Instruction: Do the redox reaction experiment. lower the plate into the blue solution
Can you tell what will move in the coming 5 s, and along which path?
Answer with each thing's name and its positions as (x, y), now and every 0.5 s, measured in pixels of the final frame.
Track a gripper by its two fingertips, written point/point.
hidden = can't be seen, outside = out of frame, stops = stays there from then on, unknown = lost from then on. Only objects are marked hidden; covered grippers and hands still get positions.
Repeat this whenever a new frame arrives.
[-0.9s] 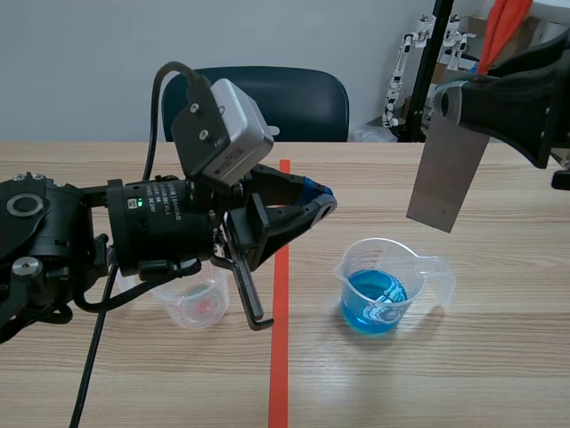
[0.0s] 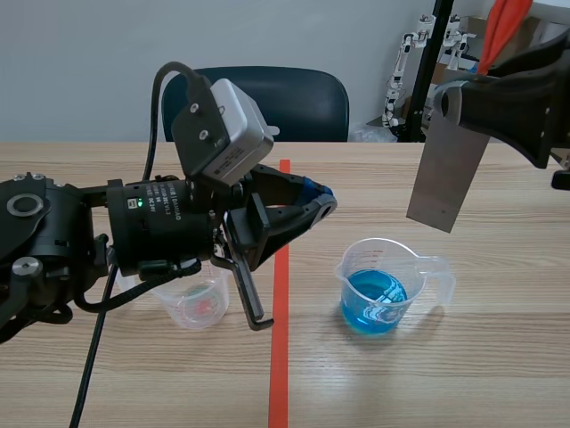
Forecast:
metal plate with red tape tab: (459, 136) (459, 136) (455, 136) (440, 151) (426, 181) (419, 203) (401, 233) (400, 257) (397, 265) (398, 262) (387, 252)
robot's left gripper: (328, 195)/(328, 195) (328, 195)/(328, 195) (283, 166)/(283, 166) (145, 162)/(211, 232) (67, 243)/(157, 297) outside/(75, 334) outside outside outside outside outside
robot's right gripper: (448, 92)/(448, 92) (448, 92)/(448, 92) (446, 92)/(447, 91) (434, 101)/(435, 101) (411, 145)/(411, 145) (407, 168)/(407, 168) (388, 200)/(389, 200) (390, 229)/(390, 229) (388, 238)/(389, 237) (396, 234)/(397, 232) (400, 237)/(404, 230)

